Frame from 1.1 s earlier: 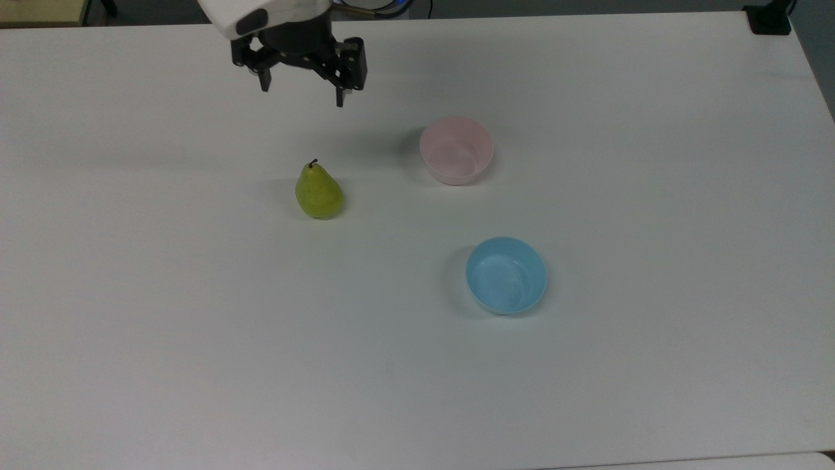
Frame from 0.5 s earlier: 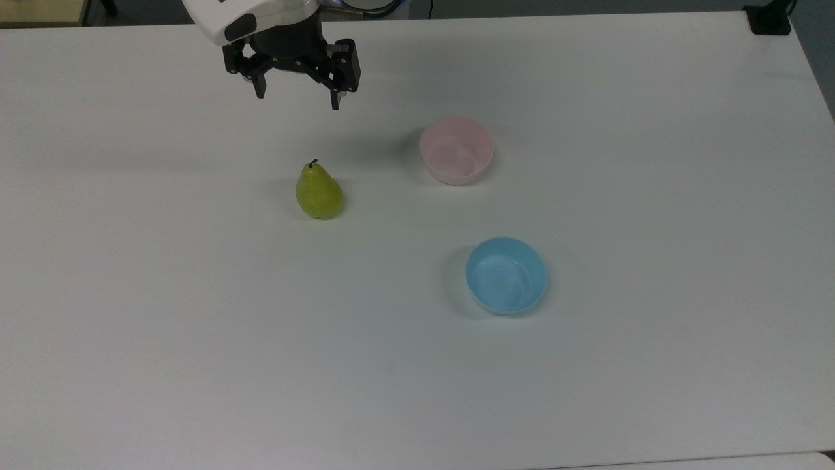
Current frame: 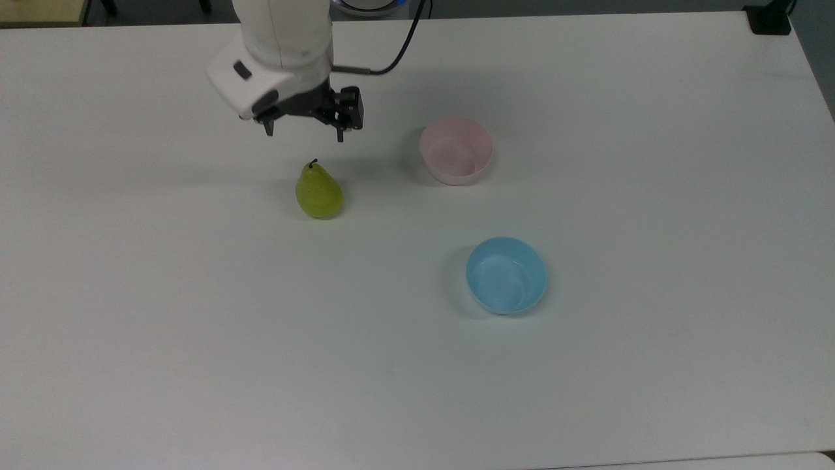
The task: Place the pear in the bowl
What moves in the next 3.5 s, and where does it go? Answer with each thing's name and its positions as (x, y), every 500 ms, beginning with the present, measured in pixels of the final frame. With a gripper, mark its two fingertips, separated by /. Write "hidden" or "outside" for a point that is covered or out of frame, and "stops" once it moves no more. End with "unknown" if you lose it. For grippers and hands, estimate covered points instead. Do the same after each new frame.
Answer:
green pear: (320, 192) (320, 192) (321, 192) (334, 170) (392, 134) (458, 133) (461, 150) (463, 154)
gripper: (276, 131)/(338, 137) (294, 181)/(352, 181) (303, 195)/(341, 193) (300, 179)/(341, 176) (374, 139)/(416, 131) (448, 139)/(485, 130) (448, 157)/(487, 147) (441, 149)/(494, 138)

